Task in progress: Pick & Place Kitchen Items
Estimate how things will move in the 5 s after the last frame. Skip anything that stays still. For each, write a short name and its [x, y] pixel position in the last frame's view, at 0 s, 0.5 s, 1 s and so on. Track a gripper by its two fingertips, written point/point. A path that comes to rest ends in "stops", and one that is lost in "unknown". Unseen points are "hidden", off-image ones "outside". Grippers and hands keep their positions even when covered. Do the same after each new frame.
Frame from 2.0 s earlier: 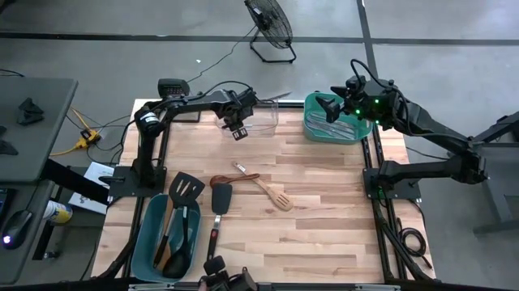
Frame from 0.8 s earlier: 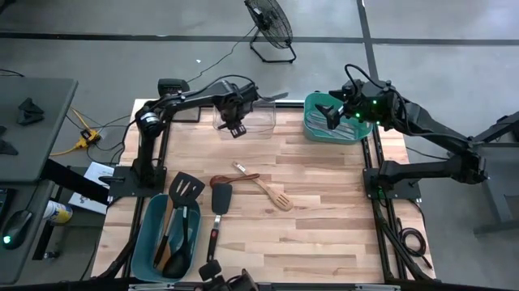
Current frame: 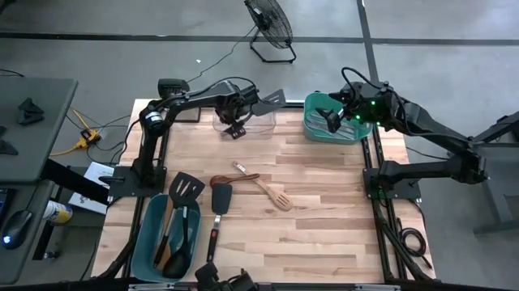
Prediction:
robot's left gripper: [225, 120]/[231, 130] [229, 115]/[235, 127] [233, 131]/[236, 144] [228, 149]/[232, 162] [234, 168]/[235, 181] [238, 171]/[239, 184] [235, 173]/[236, 185] [235, 177]/[235, 183] [235, 178]/[236, 180] stops
robot's right gripper: [316, 109]/[328, 96] [317, 111]/[329, 98] [318, 115]/[329, 102] [319, 117]/[330, 103] stops

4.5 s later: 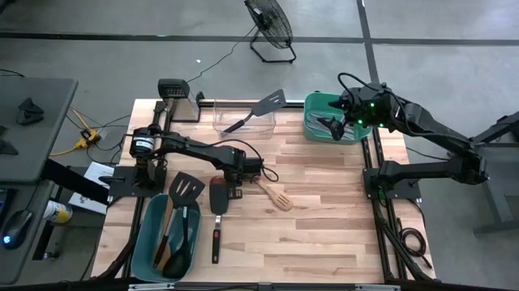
dark brown wooden spoon: [232, 180] [235, 174] [237, 168] [240, 162] [252, 152] [265, 146] [260, 144] [240, 148] [220, 151] [197, 174] [177, 201]
robot's left gripper: [235, 178]/[236, 180] [236, 177]/[237, 178] [241, 173]/[241, 175] [244, 160]/[245, 162] [256, 152]/[256, 154] [269, 142]/[269, 144] [267, 138]/[266, 140] [243, 133]/[242, 135] [221, 151]/[221, 153] [195, 173]/[197, 174] [179, 197]/[181, 198]

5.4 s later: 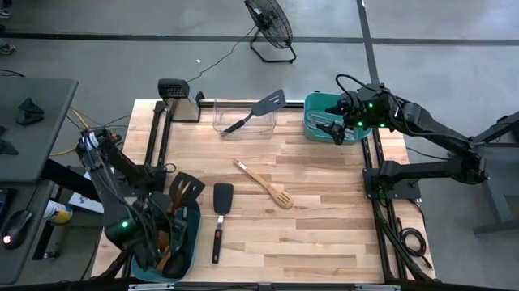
dark brown wooden spoon: [170, 221] [171, 229] [172, 237] hidden hidden hidden hidden [174, 243] stops
robot's left gripper: [173, 214]/[175, 215] [174, 228]/[176, 229] [174, 232]/[176, 233] [173, 233]/[179, 236] [167, 228]/[175, 232] [188, 221]/[196, 225] [223, 219]/[230, 223] [233, 220]/[241, 222] [226, 223]/[234, 226] [220, 223]/[228, 226] [216, 221]/[223, 224]
robot's right gripper: [317, 125]/[325, 112] [317, 125]/[325, 112] [317, 125]/[325, 112] [317, 127]/[326, 114] [318, 128]/[327, 115] [319, 128]/[328, 117] [320, 130]/[330, 120] [321, 135]/[330, 123] stops

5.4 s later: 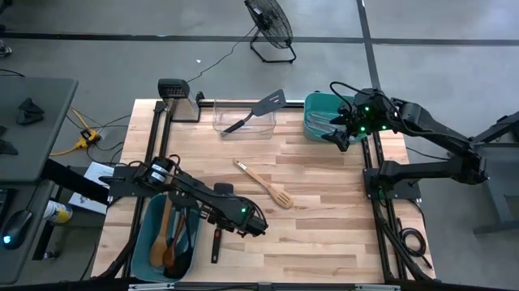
solid black spatula with red-marked handle: [221, 220] [221, 220] [221, 220] [221, 220] [221, 220] [223, 222] [222, 223] [220, 224] [222, 225] [229, 220] [239, 212]
robot's left gripper: [214, 220]/[222, 223] [216, 220]/[223, 223] [217, 220]/[225, 223] [213, 218]/[225, 224] [214, 223]/[224, 227] [219, 228]/[223, 230] [220, 228]/[223, 230] [219, 228]/[220, 229] [222, 228]/[222, 228] [230, 223]/[230, 223] [242, 215]/[242, 215]

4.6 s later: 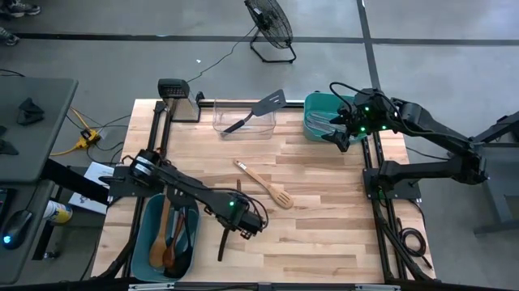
solid black spatula with red-marked handle: [230, 218] [244, 206] [267, 178] [279, 161] [275, 132] [268, 105] [259, 105] [251, 106] [250, 111] [249, 115] [249, 116]
robot's left gripper: [231, 222]/[231, 222] [246, 210]/[246, 210] [271, 185]/[271, 185] [286, 171]/[286, 171] [278, 134]/[278, 134] [267, 108]/[267, 108] [257, 107]/[257, 107] [248, 111]/[248, 111] [247, 117]/[247, 117] [246, 122]/[246, 122] [246, 124]/[246, 125]
robot's right gripper: [322, 137]/[329, 123] [322, 139]/[328, 125] [322, 149]/[324, 135] [323, 153]/[321, 139] [320, 146]/[321, 131] [318, 136]/[324, 122] [319, 130]/[327, 117] [319, 128]/[328, 117] stops

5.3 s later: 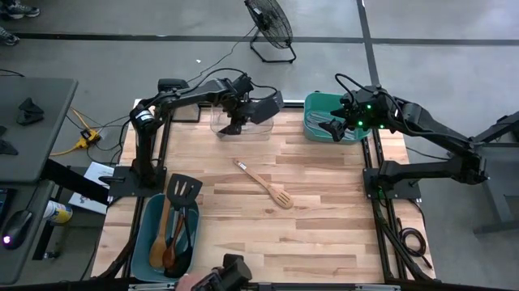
robot's left gripper: [245, 122]/[245, 124] [242, 111]/[241, 120] [242, 102]/[242, 112] [242, 99]/[241, 110] [254, 119]/[250, 130] [260, 134]/[255, 144] [255, 148]/[248, 157] [256, 163]/[248, 171] [262, 172]/[253, 179] [261, 174]/[253, 181] [255, 177]/[251, 183]

